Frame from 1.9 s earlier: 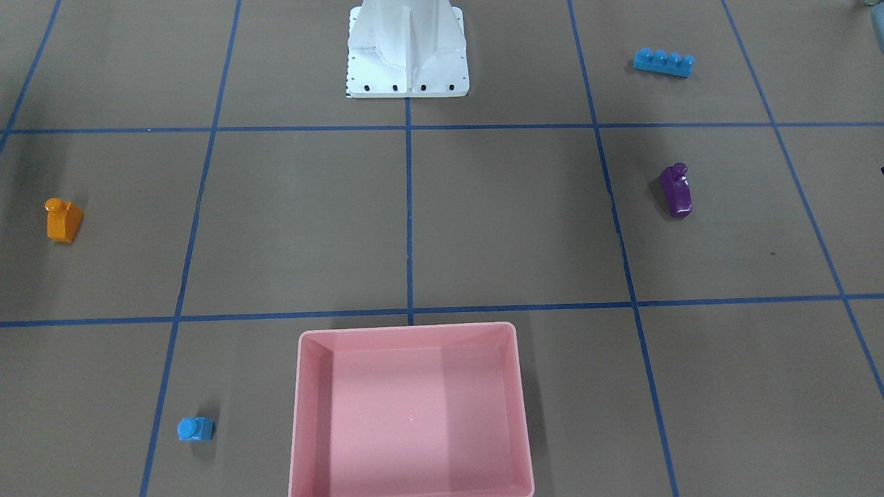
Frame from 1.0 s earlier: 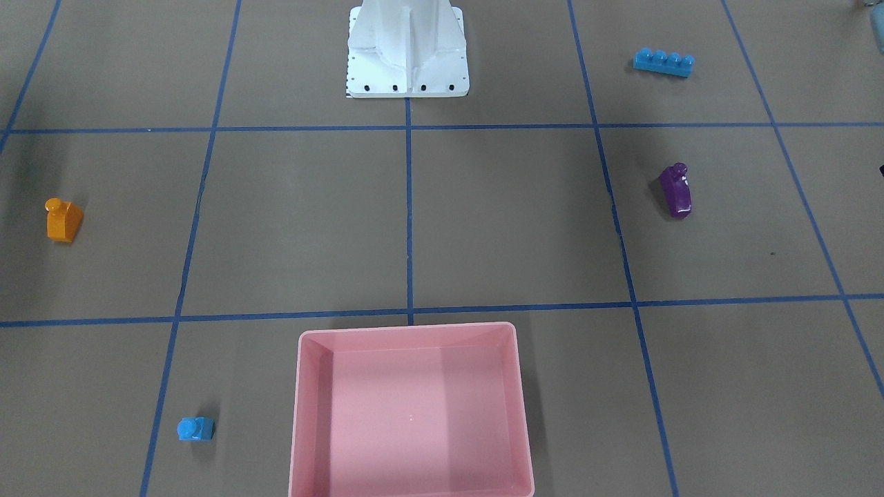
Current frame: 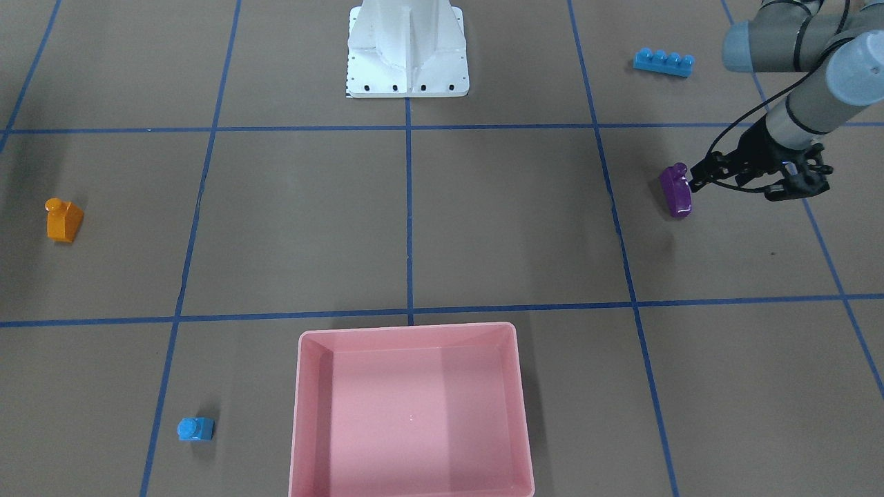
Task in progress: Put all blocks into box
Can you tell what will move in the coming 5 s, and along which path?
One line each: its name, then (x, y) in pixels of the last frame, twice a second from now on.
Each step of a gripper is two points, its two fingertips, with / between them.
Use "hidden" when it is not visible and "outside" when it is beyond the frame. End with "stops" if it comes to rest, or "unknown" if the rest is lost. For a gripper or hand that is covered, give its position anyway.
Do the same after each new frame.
purple block: (677, 191) (677, 191) (659, 198) (611, 217) (562, 237) (521, 263) (484, 299) (456, 361) (438, 400) stops
orange block: (64, 221) (64, 221) (64, 221) (64, 221) (64, 221) (64, 221) (64, 221) (67, 223) (124, 252) (275, 330) (375, 392)
robot's left gripper: (711, 180)/(669, 185) (695, 180)/(655, 186) (675, 183)/(658, 185) (614, 189)/(598, 192) (559, 215)/(541, 219) (510, 246)/(490, 253) (451, 314)/(430, 322) (436, 363)/(415, 372) (458, 358)/(403, 379) (532, 302)/(481, 316) (618, 233)/(572, 237)
robot's right gripper: outside outside outside (1, 219)/outside (67, 212)/(17, 215) (92, 211)/(44, 214) (94, 214)/(63, 218) (80, 216)/(62, 218) (123, 247)/(103, 248) (295, 329)/(273, 325) (401, 386)/(379, 379)

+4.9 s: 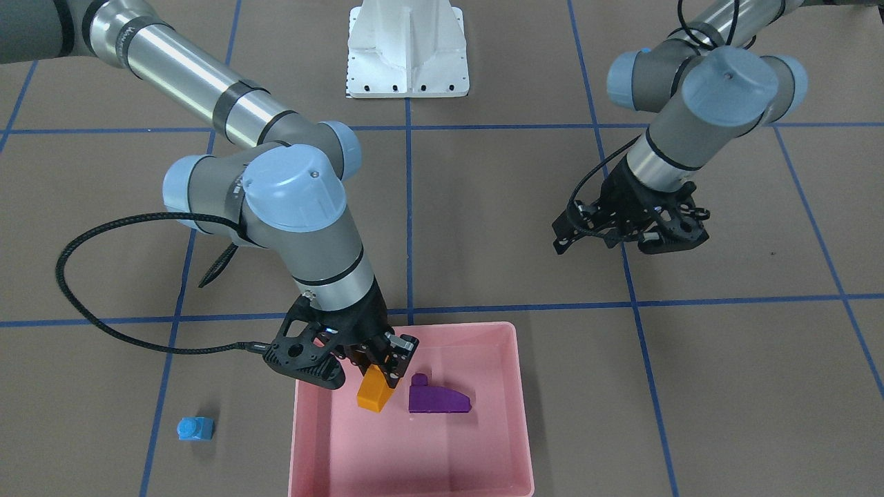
orange block: (376, 385) (370, 421) (366, 443) stops
long blue block: hidden hidden (663, 64) (663, 64) (663, 64) (663, 64) (663, 64) (663, 62) (664, 58) (662, 49) (612, 69)
robot's left gripper: (605, 246)/(559, 251) (658, 161)/(615, 165) (669, 111)/(632, 125) (695, 70)/(668, 96) (680, 58)/(663, 89) (671, 50)/(658, 81) (661, 45)/(651, 75) (663, 46)/(654, 73) (659, 55)/(656, 67) (655, 45)/(652, 56) (610, 54)/(608, 64)
robot's right gripper: (394, 381)/(373, 375) (426, 390)/(380, 374) (428, 395)/(373, 374) (389, 424)/(333, 396) (380, 429)/(320, 401) (390, 417)/(326, 392) (398, 411)/(332, 386) (385, 409)/(318, 384) (266, 387)/(208, 365) (138, 334)/(91, 321) (46, 257)/(4, 251)

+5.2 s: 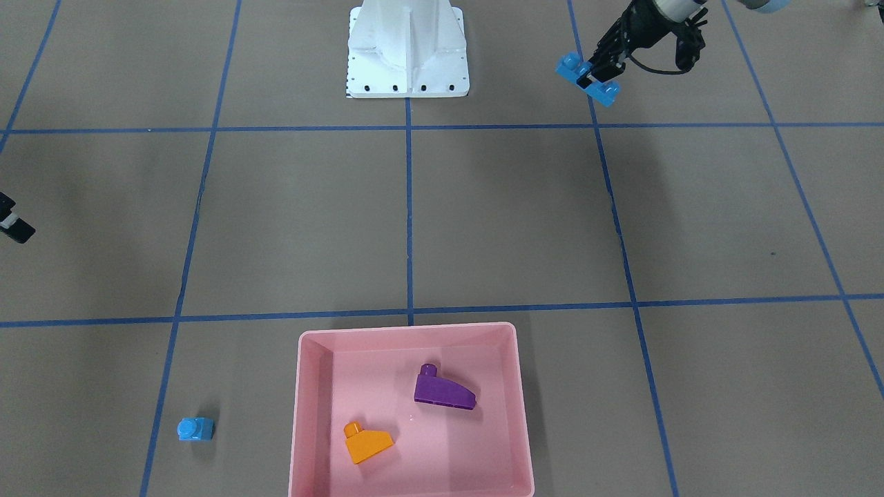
long blue block: (588, 80) (534, 127) (478, 229) (432, 328) (417, 400) (408, 431) (401, 439) stops
robot's left gripper: (584, 75)/(581, 86) (526, 124)/(521, 135) (488, 207)/(479, 220) (429, 326)/(415, 345) (430, 386)/(413, 405) (437, 367)/(387, 411) (505, 282)/(446, 306) (627, 233)/(567, 239) (762, 206)/(698, 203) (867, 180)/(800, 170) outside/(836, 135)
robot's right gripper: (29, 240)/outside (8, 223)/outside outside outside outside outside outside outside outside outside outside

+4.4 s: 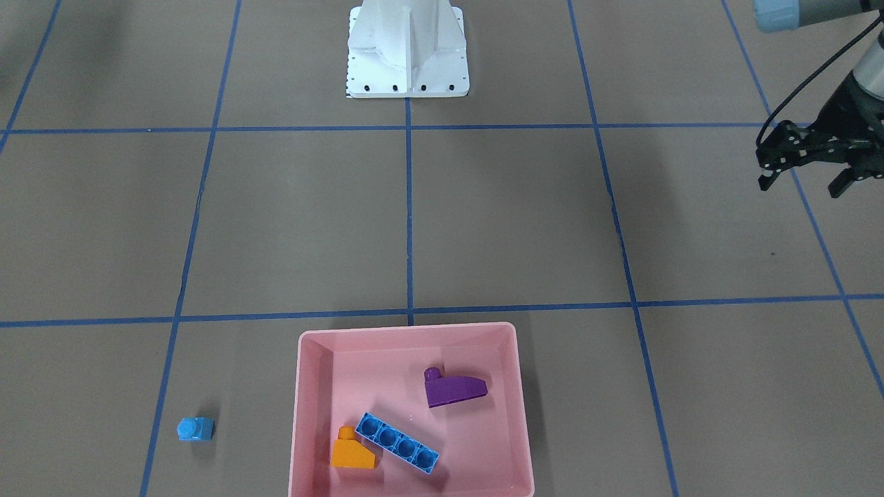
green block: hidden hidden hidden (164, 331) (260, 339) (355, 346) (424, 352) stops
small blue block: (195, 429) (195, 429) (195, 429) (195, 429) hidden hidden hidden (194, 431) (193, 442) (192, 452) (206, 458)
robot's left gripper: (847, 189)/(781, 181) outside/(829, 145) outside/(864, 112) outside outside outside outside outside outside outside/(882, 79) outside/(881, 74)
robot's right gripper: outside outside outside (207, 351)/(181, 349) (352, 395)/(329, 390) (362, 418)/(303, 405) (246, 441)/(185, 430) (232, 423)/(175, 418) (215, 417)/(160, 418) (208, 421)/(185, 421) (213, 455)/(189, 455)

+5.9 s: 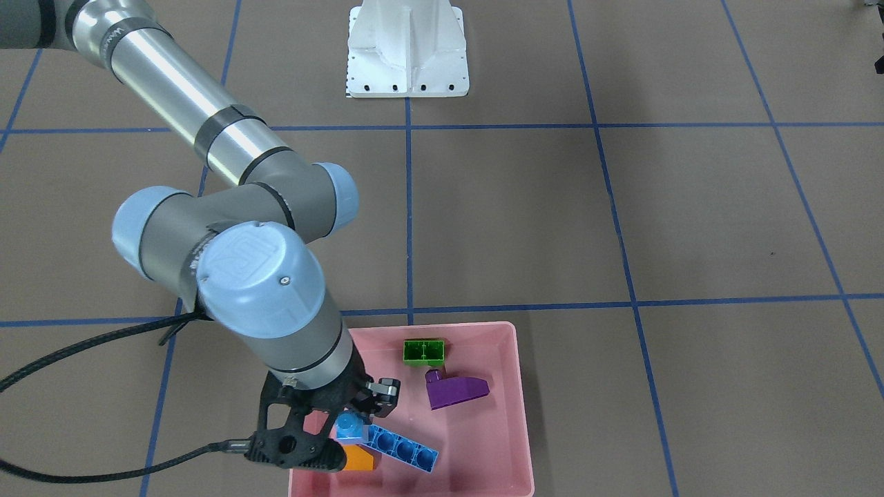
small blue block: (351, 427) (370, 421) (389, 415) (403, 411) stops
robot's left gripper: outside/(880, 71) outside/(880, 72) outside/(883, 76) outside outside outside outside outside outside outside outside
robot's right gripper: (396, 400)/(366, 397) (387, 314)/(324, 310) (218, 217)/(160, 213) outside outside outside outside outside outside outside outside

